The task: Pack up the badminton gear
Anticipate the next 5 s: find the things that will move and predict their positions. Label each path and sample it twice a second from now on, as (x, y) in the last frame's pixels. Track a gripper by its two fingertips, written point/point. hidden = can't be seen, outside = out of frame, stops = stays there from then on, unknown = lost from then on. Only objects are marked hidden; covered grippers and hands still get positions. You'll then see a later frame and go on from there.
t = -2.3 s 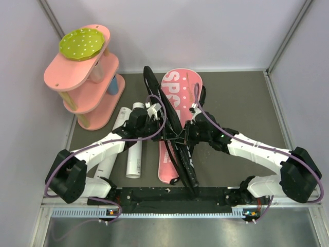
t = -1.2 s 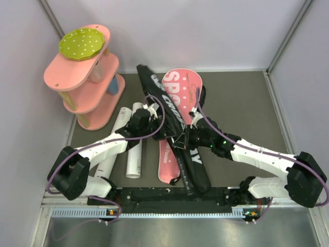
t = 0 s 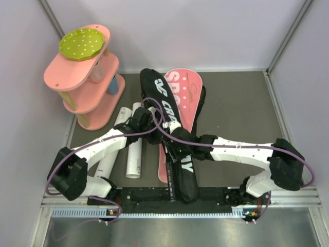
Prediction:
robot's left gripper: (169, 140)/(169, 140) (169, 140)/(169, 140) (167, 138)/(169, 137) (166, 139)/(170, 137) (161, 144)/(164, 143) (156, 150)/(160, 149) (161, 150)/(167, 148) (166, 148)/(168, 146) (167, 139)/(167, 139) stops
robot's right gripper: (170, 156)/(175, 152) (173, 153)/(176, 152) (176, 149)/(176, 149) (176, 148)/(176, 148) (173, 154)/(179, 150) (175, 148)/(180, 143) (176, 144)/(176, 144) (176, 143)/(176, 143) (179, 139)/(179, 139) (181, 144)/(185, 141) (179, 155)/(181, 154)

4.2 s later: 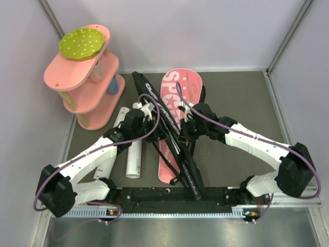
black racket bag: (169, 132) (169, 133) (170, 134) (170, 134) (170, 134) (170, 133) (170, 132) (173, 130) (170, 112) (175, 114) (180, 116)
black-handled badminton racket: (166, 131) (166, 131) (166, 132) (167, 131) (167, 129) (166, 128) (166, 128) (171, 127) (170, 117) (177, 119) (183, 120)
robot's left gripper: (168, 137)/(168, 137) (169, 139)/(169, 139) (170, 138)/(170, 138) (171, 138)/(171, 138) (172, 139)/(172, 139) (169, 139)/(169, 139) (172, 138)/(172, 138) (173, 137)/(173, 137) (177, 130)/(177, 130) (188, 136)/(188, 136) (184, 133)/(187, 134)
robot's right gripper: (179, 139)/(179, 139) (180, 146)/(183, 144) (180, 157)/(181, 156) (180, 159)/(183, 157) (179, 154)/(179, 154) (175, 151)/(175, 151) (182, 146)/(182, 146) (182, 147)/(182, 147) (175, 145)/(175, 145) (186, 152)/(186, 152) (187, 144)/(188, 144)

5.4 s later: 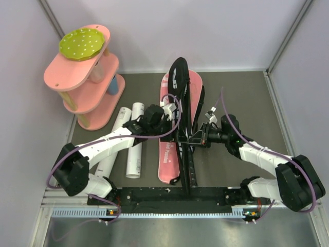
black racket bag: (182, 116) (181, 117) (180, 117) (191, 128) (190, 131) (188, 130) (187, 133) (186, 139) (185, 142) (185, 142) (184, 132)
black-handled badminton racket: (185, 120) (184, 121) (184, 121) (187, 124) (186, 125) (185, 125) (184, 128) (183, 133) (183, 136) (183, 136) (185, 132)
robot's left gripper: (178, 141)/(188, 141) (180, 133)/(188, 132) (183, 133)/(187, 133) (184, 135)/(184, 135) (183, 135)/(183, 135) (183, 137)/(183, 137) (176, 135)/(176, 135) (177, 138)/(178, 138) (168, 141)/(177, 140) (177, 145)/(179, 145) (185, 129)/(185, 129)
robot's right gripper: (186, 142)/(186, 142) (185, 146)/(186, 146) (183, 145)/(184, 145) (188, 135)/(193, 136) (185, 144)/(189, 144) (181, 144)/(183, 145) (181, 140)/(181, 140) (179, 147)/(179, 147) (179, 147)/(179, 147) (179, 148)/(179, 148) (187, 142)/(187, 142)

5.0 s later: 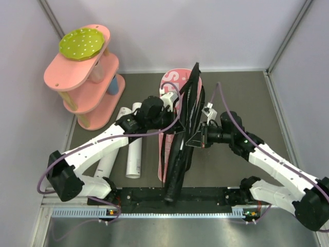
black racket bag: (184, 132) (184, 135) (183, 137) (184, 138) (184, 138) (182, 139) (182, 139) (182, 139) (183, 144) (187, 147) (188, 146)
black-handled badminton racket: (185, 132) (187, 133) (185, 134) (185, 135) (186, 135) (184, 136) (184, 136) (183, 136) (185, 141) (195, 142) (196, 142)
white-shafted badminton racket: hidden hidden (184, 134) (184, 135) (184, 135) (183, 136) (183, 136) (182, 136) (184, 141) (187, 140) (188, 140)
robot's left gripper: (184, 130)/(184, 130) (179, 135)/(179, 135) (175, 141)/(175, 141) (178, 139)/(178, 139) (177, 140)/(177, 140) (178, 141)/(178, 141) (178, 141)/(178, 141) (179, 142)/(179, 142) (180, 144)/(180, 144) (182, 146)/(182, 146) (183, 146)/(183, 146)
robot's right gripper: (187, 143)/(187, 143) (195, 149)/(195, 149) (195, 141)/(195, 141) (197, 151)/(197, 151) (198, 152)/(199, 152) (189, 149)/(197, 147) (179, 169)/(185, 169) (177, 169)/(179, 169) (179, 159)/(179, 159) (181, 160)/(183, 160) (190, 173)/(194, 173)

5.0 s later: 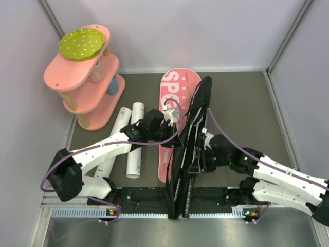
black-handled badminton racket: (196, 142) (196, 142) (195, 142) (191, 138) (190, 138) (190, 140) stops
robot's right gripper: (189, 171)/(193, 170) (190, 180)/(195, 180) (189, 179)/(189, 179) (188, 172)/(188, 172) (185, 167)/(185, 167) (187, 147)/(195, 147) (206, 108)/(210, 108) (206, 107)/(209, 107) (204, 105)/(207, 105) (203, 105)/(204, 104) (201, 103)/(201, 103)

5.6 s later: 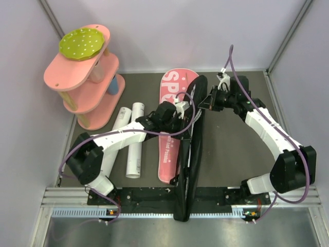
black racket bag: (191, 146) (190, 145) (189, 145) (188, 145) (187, 145) (187, 146) (186, 146) stops
robot's left gripper: (191, 137)/(191, 137) (189, 135)/(189, 135) (183, 135)/(183, 135) (182, 134)/(182, 134) (180, 112)/(186, 113) (189, 107)/(190, 107) (189, 103)/(189, 103) (190, 96)/(190, 96) (189, 92)/(194, 92) (192, 96)/(195, 96) (193, 99)/(194, 99)
robot's right gripper: (198, 106)/(198, 106) (201, 111)/(201, 111) (210, 101)/(214, 101) (195, 113)/(201, 113) (197, 112)/(197, 112) stops

